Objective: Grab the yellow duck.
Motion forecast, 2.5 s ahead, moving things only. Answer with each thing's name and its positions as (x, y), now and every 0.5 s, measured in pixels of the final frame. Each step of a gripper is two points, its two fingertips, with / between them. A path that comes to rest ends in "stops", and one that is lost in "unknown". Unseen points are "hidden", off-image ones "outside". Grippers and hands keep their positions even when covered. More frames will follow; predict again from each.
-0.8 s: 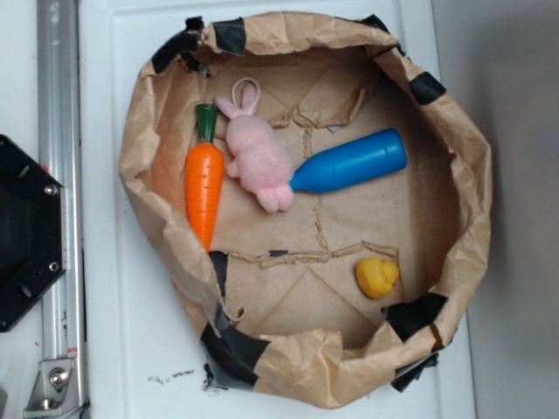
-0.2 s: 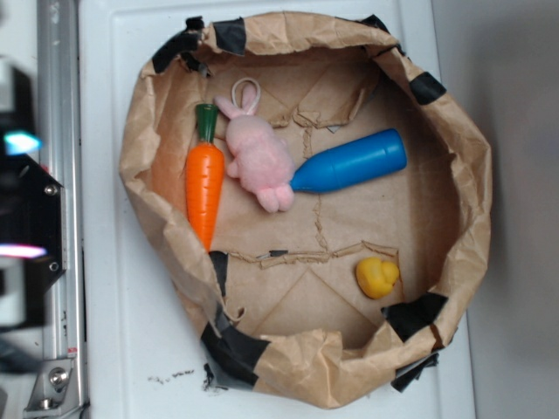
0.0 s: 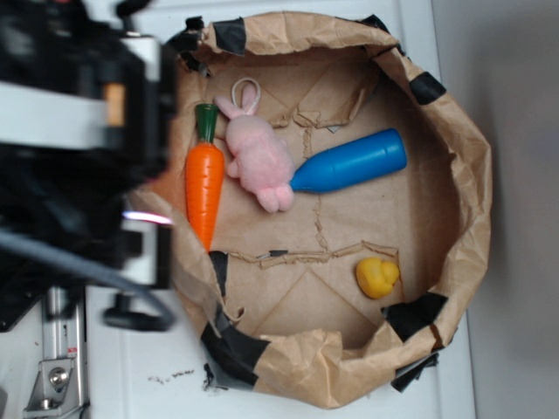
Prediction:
black robot gripper: (148, 113)/(148, 218) (303, 157)/(301, 256) (363, 215)/(356, 303) (376, 254)/(369, 303) (351, 249)/(344, 290) (295, 162)/(293, 210)

